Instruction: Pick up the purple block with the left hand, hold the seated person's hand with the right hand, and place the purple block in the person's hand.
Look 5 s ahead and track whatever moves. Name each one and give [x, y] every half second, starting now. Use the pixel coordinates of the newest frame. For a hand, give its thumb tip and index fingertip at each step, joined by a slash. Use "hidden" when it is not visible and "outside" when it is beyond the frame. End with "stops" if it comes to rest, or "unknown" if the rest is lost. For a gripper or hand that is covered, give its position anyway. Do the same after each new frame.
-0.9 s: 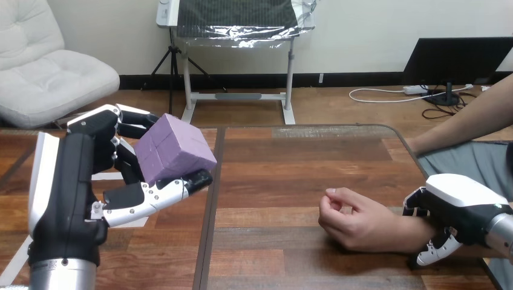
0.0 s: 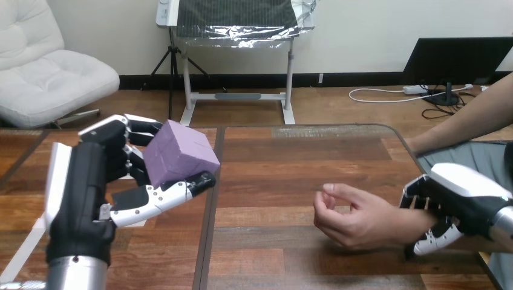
purple block: [181, 155] [185, 156] [190, 156] [197, 150] [206, 146] [220, 144] [236, 143] [252, 141] [260, 148] [266, 153] [270, 155]
left robot hand: [213, 179]/[168, 129] [215, 178]/[174, 131] [216, 176]/[180, 134] [222, 170]/[188, 129] [230, 166]/[196, 128] [244, 164]/[211, 127] [261, 162]/[228, 125] [277, 159]/[244, 123] [283, 167]/[252, 130] [289, 173]/[260, 135] [293, 176]/[264, 137]
right robot hand: [406, 254]/[402, 207] [400, 240]/[395, 195] [391, 228]/[387, 181] [381, 218]/[376, 170] [368, 213]/[365, 167] [357, 210]/[355, 165] [347, 208]/[345, 162] [337, 206]/[336, 159] [340, 210]/[339, 165] [343, 213]/[342, 169] [344, 214]/[343, 170]
person's hand: [324, 187]/[317, 193] [321, 175]/[297, 194] [315, 163]/[277, 195] [304, 149]/[259, 194] [293, 141]/[245, 195] [282, 135]/[239, 192] [271, 129]/[234, 187] [261, 123]/[230, 182] [266, 131]/[240, 185] [273, 138]/[247, 187] [276, 140]/[248, 178]

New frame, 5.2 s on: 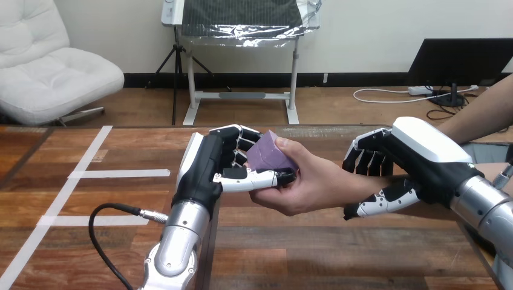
purple block: [271, 155] [271, 155] [271, 155] [273, 156] [275, 160] [276, 165] [276, 167] [277, 167] [277, 167] [281, 168] [284, 172]
left robot hand: [294, 176]/[265, 138] [295, 167]/[267, 137] [295, 159]/[268, 136] [288, 146]/[269, 131] [281, 137]/[266, 125] [278, 136]/[260, 121] [272, 138]/[253, 118] [264, 140]/[245, 116] [250, 143]/[237, 115] [204, 143]/[213, 102] [169, 153]/[190, 100]
right robot hand: [345, 214]/[344, 171] [342, 214]/[340, 166] [340, 214]/[337, 162] [337, 215]/[332, 157] [335, 212]/[330, 149] [334, 203]/[330, 136] [341, 190]/[337, 121] [353, 175]/[348, 106] [372, 167]/[354, 99] [395, 167]/[346, 95] [418, 171]/[358, 82]
person's hand: [277, 140]/[248, 173] [275, 139]/[246, 167] [274, 137]/[243, 161] [278, 137]/[245, 160] [281, 139]/[247, 162] [280, 143]/[248, 167] [281, 146]/[249, 171] [283, 147]/[250, 174] [284, 148]/[248, 171] [289, 148]/[253, 172] [292, 153]/[256, 177]

